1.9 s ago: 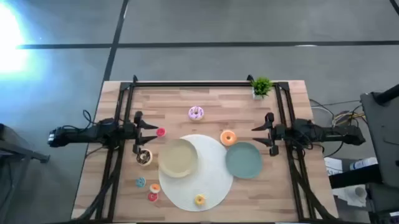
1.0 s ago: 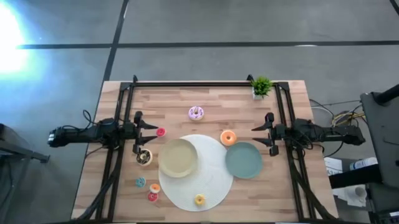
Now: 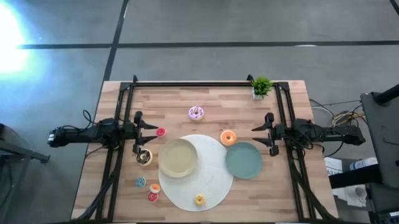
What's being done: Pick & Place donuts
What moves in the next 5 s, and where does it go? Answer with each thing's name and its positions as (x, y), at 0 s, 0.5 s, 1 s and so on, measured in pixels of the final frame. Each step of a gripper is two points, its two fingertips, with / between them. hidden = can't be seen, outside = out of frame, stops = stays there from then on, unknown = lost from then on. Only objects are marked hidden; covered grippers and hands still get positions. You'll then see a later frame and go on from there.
large pink frosted donut: (228, 138) (228, 138) (228, 138) (228, 138) (228, 138) hidden hidden hidden hidden (219, 132) (232, 154)
robot's right gripper: (252, 138)/(251, 131) (252, 136)/(251, 135) (257, 109)/(256, 109) (233, 127)/(236, 127) (227, 140)/(234, 135) (222, 144)/(228, 139) (221, 146)/(227, 141) (223, 133)/(223, 133) (209, 119)/(209, 119) (220, 137)/(220, 137) (238, 162)/(238, 163)

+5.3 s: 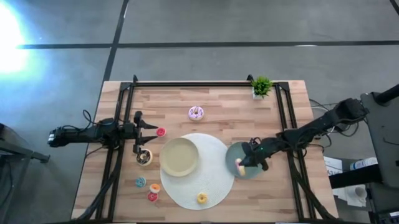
large purple striped donut: (196, 113) (196, 113) (196, 113) (196, 113) (196, 113) (196, 113) (197, 113) (198, 112) (201, 113) (211, 120) (234, 146)
robot's right gripper: (239, 166)/(239, 166) (241, 166)/(241, 166) (255, 160)/(260, 160) (250, 148)/(255, 146) (218, 148)/(222, 145) (197, 123)/(200, 119) (197, 112)/(202, 107) (199, 112)/(204, 108) (205, 112)/(205, 112) (213, 117)/(213, 117) (238, 144)/(238, 144)

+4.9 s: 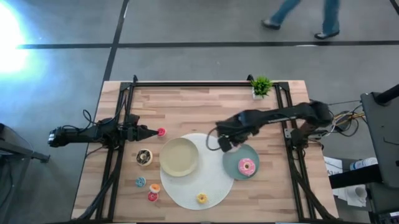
large purple striped donut: (233, 144) (239, 152) stops
robot's left gripper: (159, 133)/(157, 134) (159, 133)/(157, 134) (159, 133)/(157, 134) (159, 133)/(157, 133) (159, 133)/(157, 133) (157, 134)/(157, 135) (143, 142)/(145, 144) (141, 146)/(143, 150) (142, 148)/(145, 155) (143, 149)/(146, 156) (148, 152)/(149, 152)
robot's right gripper: (235, 142)/(235, 142) (242, 151)/(242, 151) (245, 151)/(245, 150) (240, 151)/(246, 148) (234, 151)/(240, 144) (212, 144)/(217, 137) (217, 139)/(222, 132) (217, 139)/(221, 132) (217, 139)/(222, 132) (218, 139)/(222, 131) (211, 143)/(214, 137)

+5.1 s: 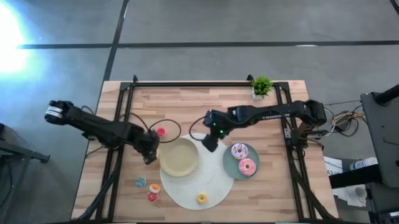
large chocolate donut: (152, 153) (173, 143) (185, 141) (188, 142) (196, 145) (212, 154) (229, 163) (235, 163) stops
robot's left gripper: (152, 150)/(152, 150) (173, 136)/(173, 136) (185, 136)/(185, 136) (188, 136)/(189, 137) (186, 131)/(189, 138) (176, 131)/(179, 138) (176, 130)/(179, 138) (176, 130)/(179, 138) (166, 127)/(170, 134) (155, 124)/(161, 127) (156, 127)/(161, 130)
robot's right gripper: (205, 143)/(209, 138) (187, 139)/(191, 137) (187, 139)/(192, 136) (190, 140)/(193, 138) (201, 140)/(201, 140) (234, 160)/(234, 160) (233, 163)/(233, 163) (238, 163)/(241, 162) (239, 152)/(245, 148) (232, 136)/(240, 130) (234, 139)/(241, 133)

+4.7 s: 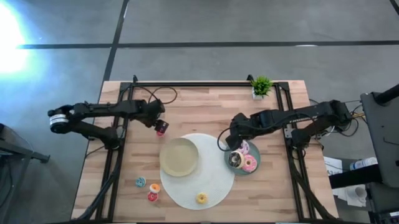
small red donut: (161, 132) hidden hidden hidden hidden hidden hidden (175, 146) stops
robot's left gripper: (156, 123)/(162, 126) (160, 126)/(164, 130) (158, 130)/(161, 132) (171, 128)/(171, 128) (175, 145)/(175, 146) (174, 142)/(177, 146) (168, 147)/(170, 153) (162, 152)/(163, 159) (163, 149)/(165, 156) stops
robot's right gripper: (233, 138)/(240, 133) (233, 138)/(241, 133) (233, 138)/(241, 133) (233, 138)/(240, 133) (233, 138)/(240, 133) (233, 139)/(240, 134) (227, 148)/(231, 141) (213, 178)/(212, 169) (204, 198)/(203, 188) (200, 200)/(199, 191) (199, 198)/(199, 189)

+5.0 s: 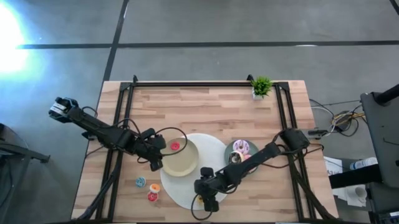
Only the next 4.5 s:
small yellow donut: (202, 198) (197, 183) (192, 168) (189, 157) (188, 149) stops
small blue donut: (140, 182) (140, 182) (140, 182) (140, 182) (140, 182) (140, 182) (140, 182) (140, 182) (147, 175) (155, 167)
robot's left gripper: (164, 147)/(166, 154) (164, 147)/(166, 154) (164, 148)/(165, 155) (157, 146)/(159, 153) (156, 142)/(159, 149) (144, 156)/(146, 162) (139, 170)/(140, 177) (141, 175)/(141, 181) (142, 178)/(142, 181) (158, 164)/(158, 164)
robot's right gripper: (199, 198)/(199, 189) (202, 195)/(202, 192) (196, 178)/(196, 178) (187, 150)/(187, 150) (186, 147)/(188, 142) (189, 147)/(190, 138) (191, 148)/(193, 139) (191, 147)/(193, 138) (191, 146)/(193, 138) (194, 144)/(197, 136)

